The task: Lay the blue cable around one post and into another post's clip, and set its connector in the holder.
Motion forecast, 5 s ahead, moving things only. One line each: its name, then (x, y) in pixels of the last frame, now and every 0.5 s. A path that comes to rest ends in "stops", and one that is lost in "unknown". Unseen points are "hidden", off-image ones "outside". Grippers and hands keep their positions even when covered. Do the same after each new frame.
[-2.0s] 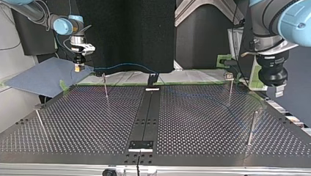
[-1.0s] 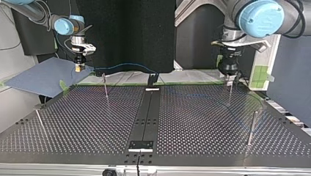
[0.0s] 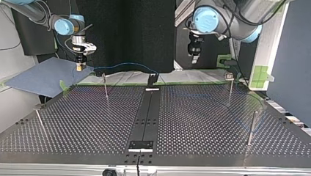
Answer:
robot's left gripper: (192, 59) (180, 67) (165, 72) (144, 73) (121, 66) (124, 70) (123, 60) (122, 54) (125, 52) (132, 49) (135, 50)

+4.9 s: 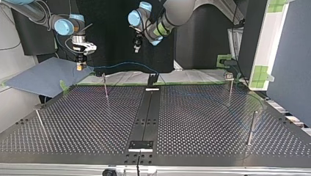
robot's left gripper: (135, 49) (137, 58) (145, 63) (147, 63) (147, 66) (143, 66) stops

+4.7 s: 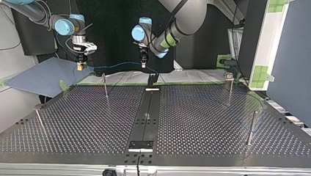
blue cable: (182, 93) (181, 93) (179, 93) (176, 93) (173, 93) (171, 94) stops
robot's left gripper: (143, 66) (142, 66) (139, 65) (128, 64) (122, 67) (120, 68) (118, 72) (123, 72) (124, 74) (123, 75) (125, 76)
robot's right gripper: (82, 67) (82, 67) (79, 67) (73, 67) (65, 68) (60, 68) stops

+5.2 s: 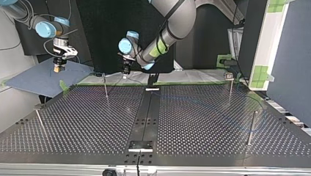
robot's right gripper: (59, 69) (61, 71) (62, 71) (61, 69) (61, 70) (62, 70) (65, 70) stops

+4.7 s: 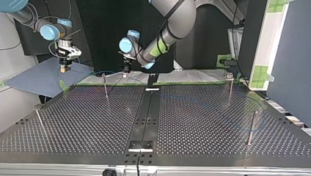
robot's left gripper: (124, 76) (129, 77) (124, 75) (123, 75) (127, 77) (127, 79) (128, 82) (127, 83) (127, 82) (123, 79) (122, 74)

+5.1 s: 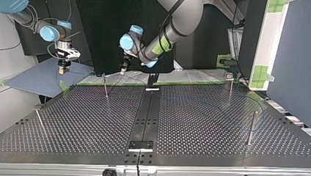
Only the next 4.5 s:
robot's left gripper: (123, 71) (123, 65) (121, 63) (117, 62) (118, 62) (123, 60) (124, 61) stops

